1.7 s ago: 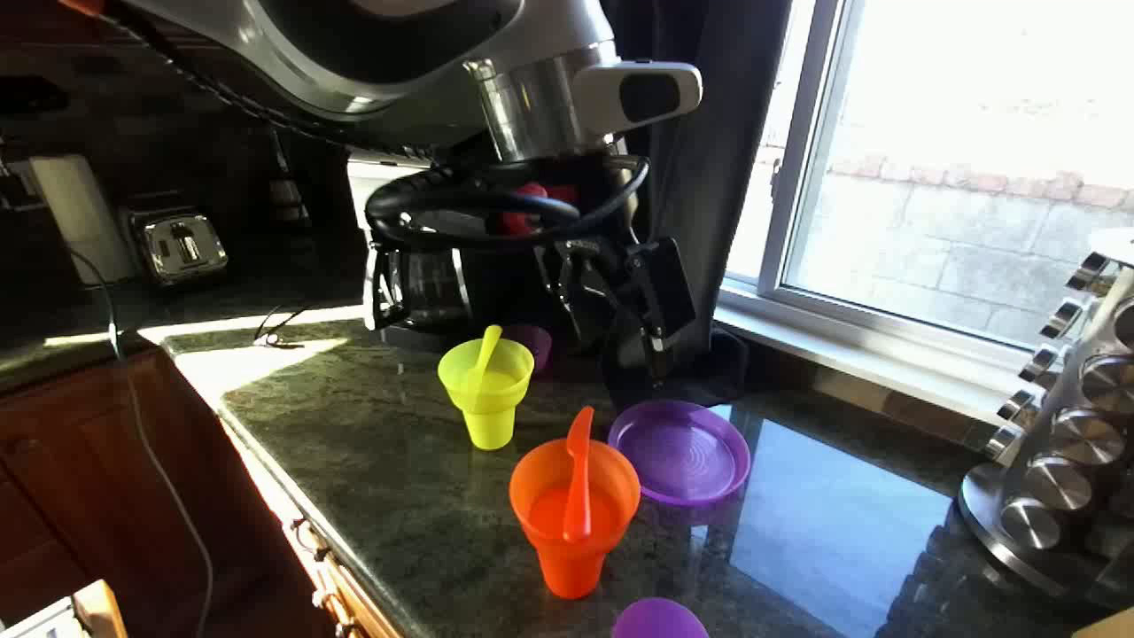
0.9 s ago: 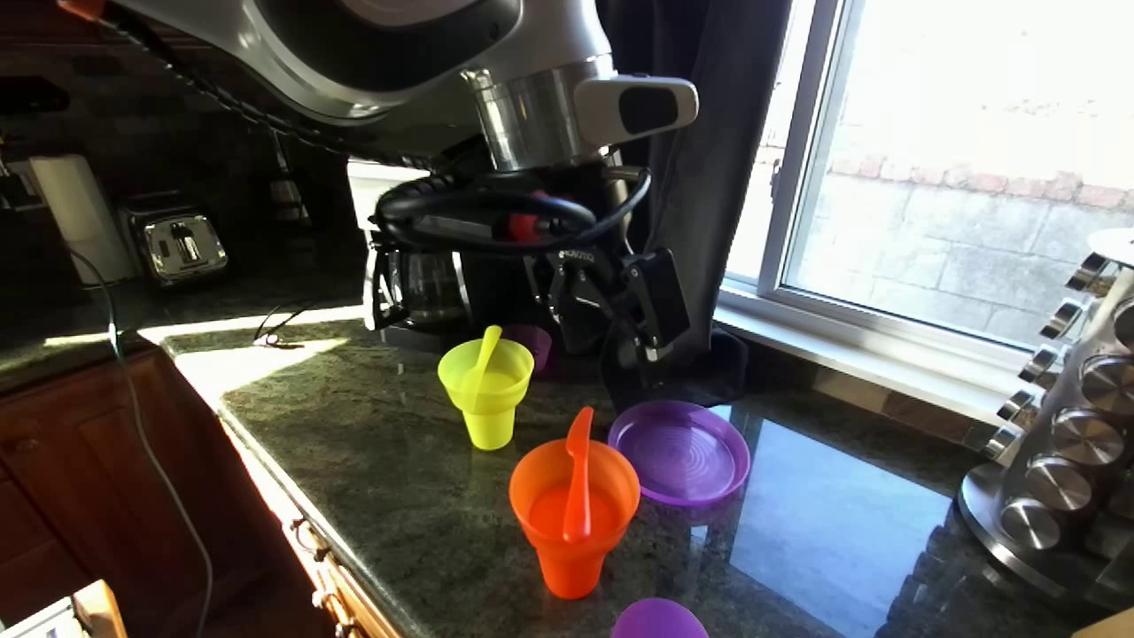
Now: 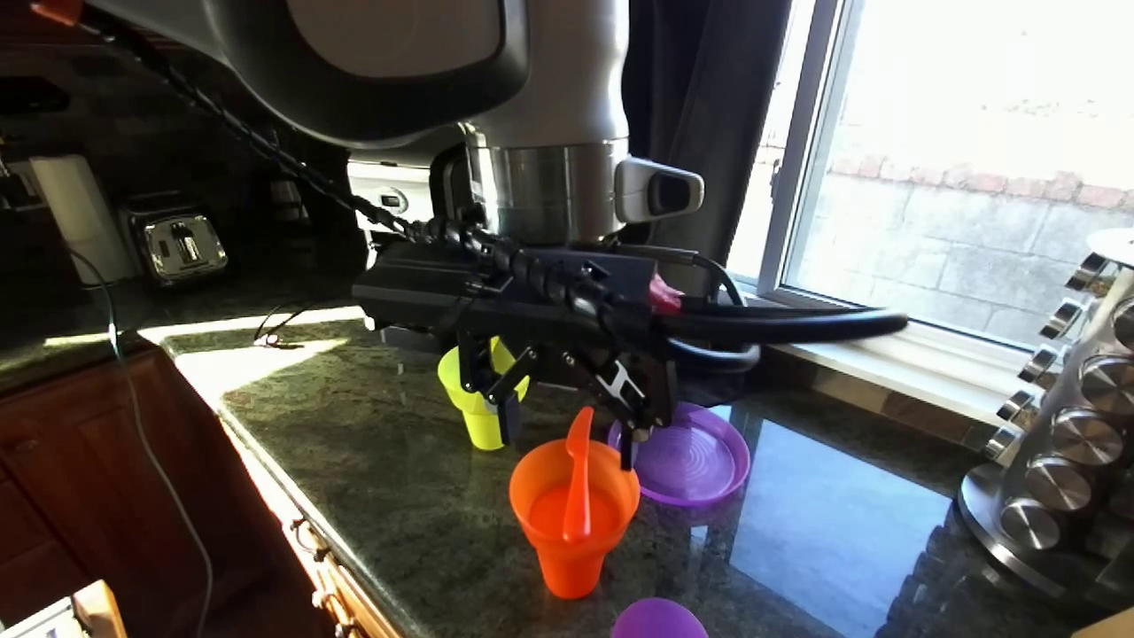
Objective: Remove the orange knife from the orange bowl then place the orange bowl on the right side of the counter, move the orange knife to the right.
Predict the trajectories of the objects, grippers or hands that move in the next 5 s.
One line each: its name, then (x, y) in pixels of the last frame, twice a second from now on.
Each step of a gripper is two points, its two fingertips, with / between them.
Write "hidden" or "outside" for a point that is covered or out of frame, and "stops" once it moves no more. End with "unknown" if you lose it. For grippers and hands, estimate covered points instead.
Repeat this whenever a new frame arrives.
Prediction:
gripper: (628, 463)/(519, 441) (598, 470)/(492, 456) (603, 474)/(501, 463) (613, 476)/(517, 468) (597, 484)/(534, 478) (581, 487)/(554, 484) (569, 486)/(567, 485) (594, 459)/(541, 454) (593, 423)/(508, 412) (598, 414)/(517, 402) (594, 418)/(530, 409)

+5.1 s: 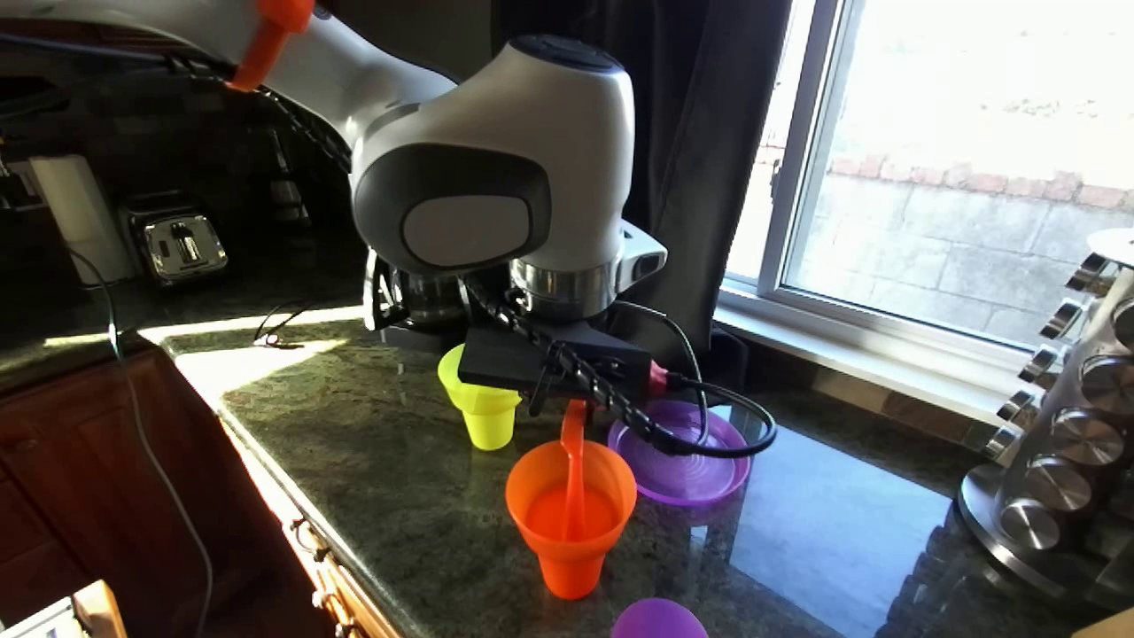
orange plastic knife: (574, 466) (567, 464) (572, 443) (542, 423) (467, 424) (412, 468) (416, 519) (443, 538) (457, 548) stops
gripper: (588, 419)/(536, 412) (578, 414)/(559, 412) (586, 400)/(567, 397) (584, 355)/(565, 354) (508, 363)/(490, 358) (463, 423)/(448, 415) (483, 476)/(469, 467) (499, 487)/(486, 478) (500, 486)/(485, 475) (514, 483)/(471, 452) (490, 509)/(442, 471)

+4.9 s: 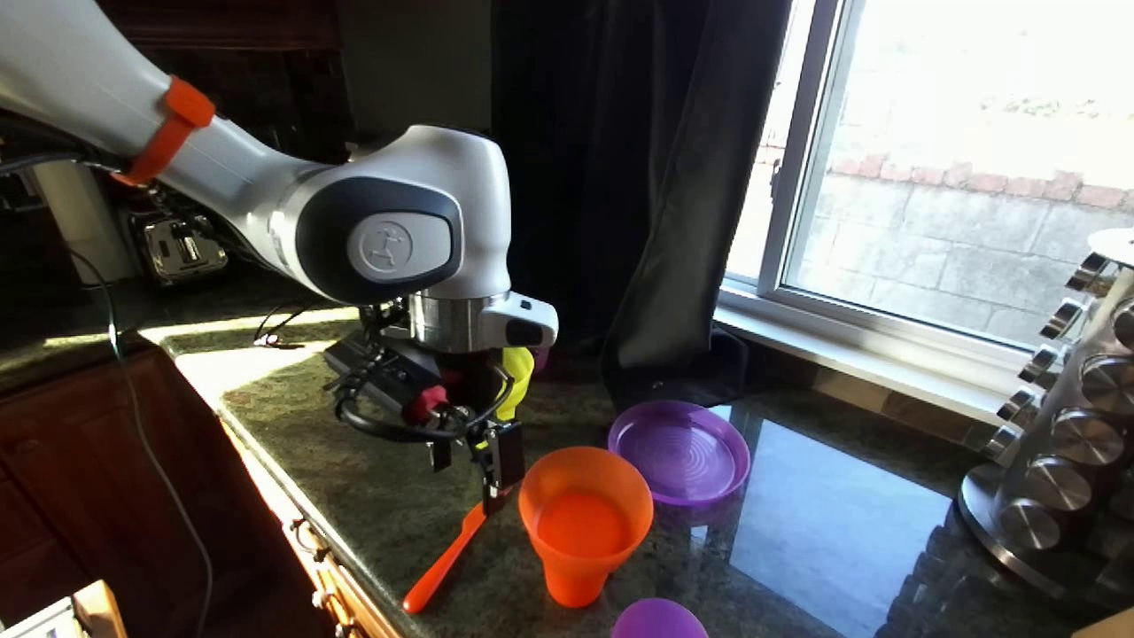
orange plastic bowl: (587, 509) (576, 507) (574, 507) (574, 507) (574, 507) (574, 507) (574, 507) (585, 505) (599, 490) (623, 461) (654, 452)
orange plastic cup: (576, 553) (574, 554) (574, 555) (574, 555) (574, 555) (574, 555) (574, 555) (576, 553) (558, 543) stops
gripper: (494, 508)/(444, 470) (474, 501)/(425, 464) (500, 462)/(437, 426) (552, 465)/(468, 431) (583, 475)/(498, 447) (580, 479)/(503, 449) (564, 487)/(513, 465) (542, 482)/(535, 479) (551, 463)/(548, 462) (569, 437)/(566, 437) (604, 434)/(601, 434)

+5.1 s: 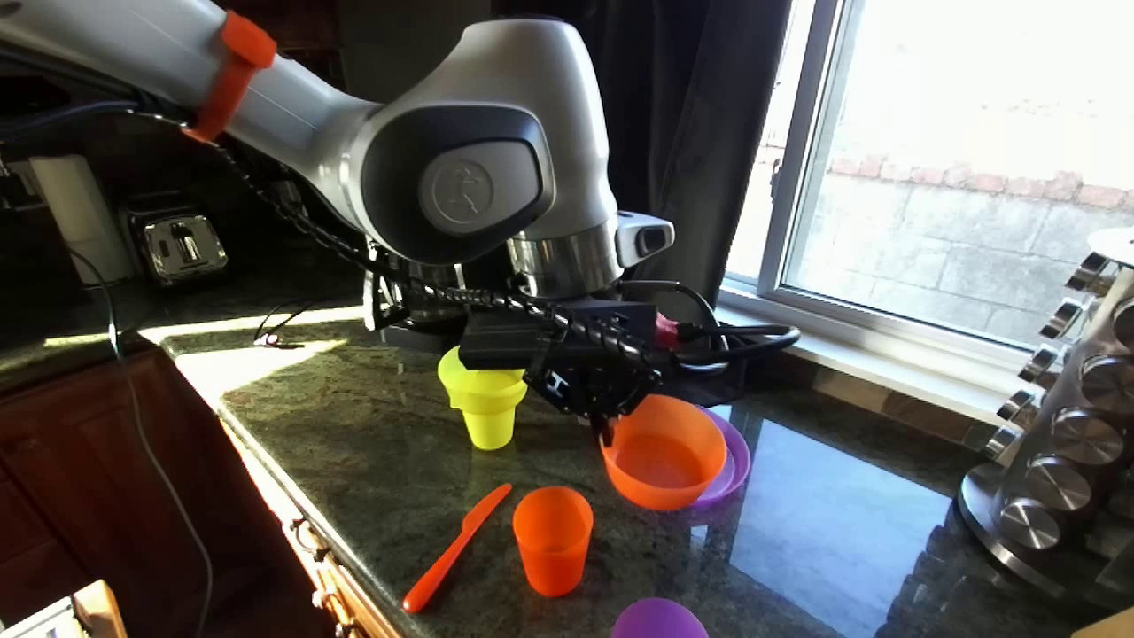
orange plastic bowl: (663, 452) (661, 472) (667, 493) (673, 514) (671, 522) (669, 529) (666, 535) stops
gripper: (608, 441)/(605, 441) (607, 463)/(604, 463) (617, 486)/(613, 486) (620, 499)/(617, 499) (622, 494)/(619, 494) (627, 499)/(624, 498) (620, 505)/(614, 503) (643, 510)/(600, 493) (653, 504)/(579, 472) (580, 505)/(498, 467) (463, 562)/(376, 518)

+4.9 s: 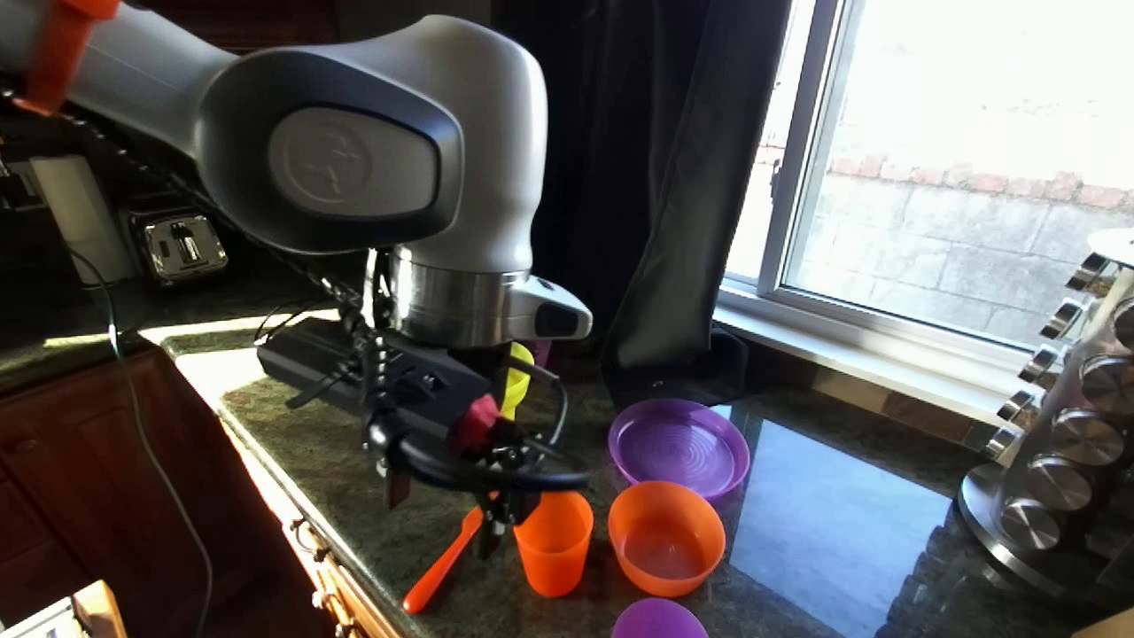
orange plastic knife: (457, 548) (457, 548) (457, 548) (457, 548) (457, 548) (455, 540) (458, 533) (465, 524) (476, 490) (487, 456) (555, 399)
gripper: (489, 549)/(402, 506) (430, 576)/(347, 535) (454, 555)/(373, 523) (446, 569)/(366, 539) (451, 588)/(383, 565) (438, 582)/(414, 574) (439, 568)/(426, 563) (447, 560)/(439, 557) (455, 554)/(448, 552) (463, 512)/(456, 510) (520, 418)/(512, 416)

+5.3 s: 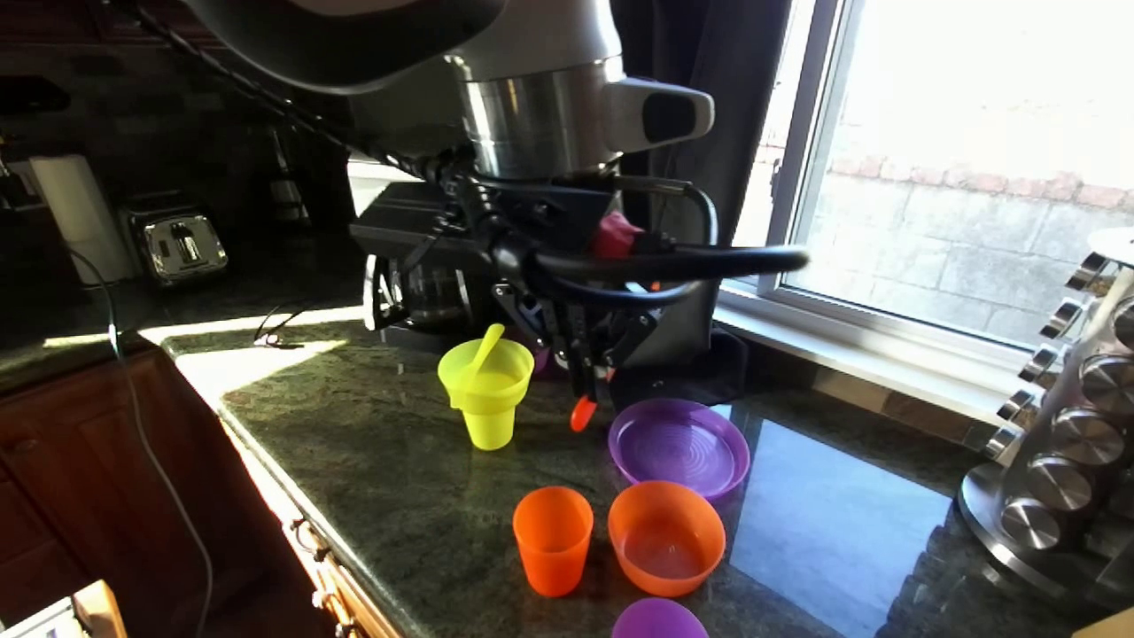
orange plastic knife: (618, 353) (643, 359) (669, 366) (699, 394) (750, 447) (786, 494) (789, 531) (778, 564) (765, 577) (755, 588) (747, 584)
gripper: (598, 397)/(589, 394) (608, 394)/(599, 392) (638, 394)/(629, 392) (704, 421)/(694, 419) (753, 475)/(742, 473) (797, 524)/(786, 522) (801, 572)/(790, 570) (794, 598)/(783, 597) (781, 603)/(771, 601) (771, 618)/(760, 616) (797, 615)/(732, 602)

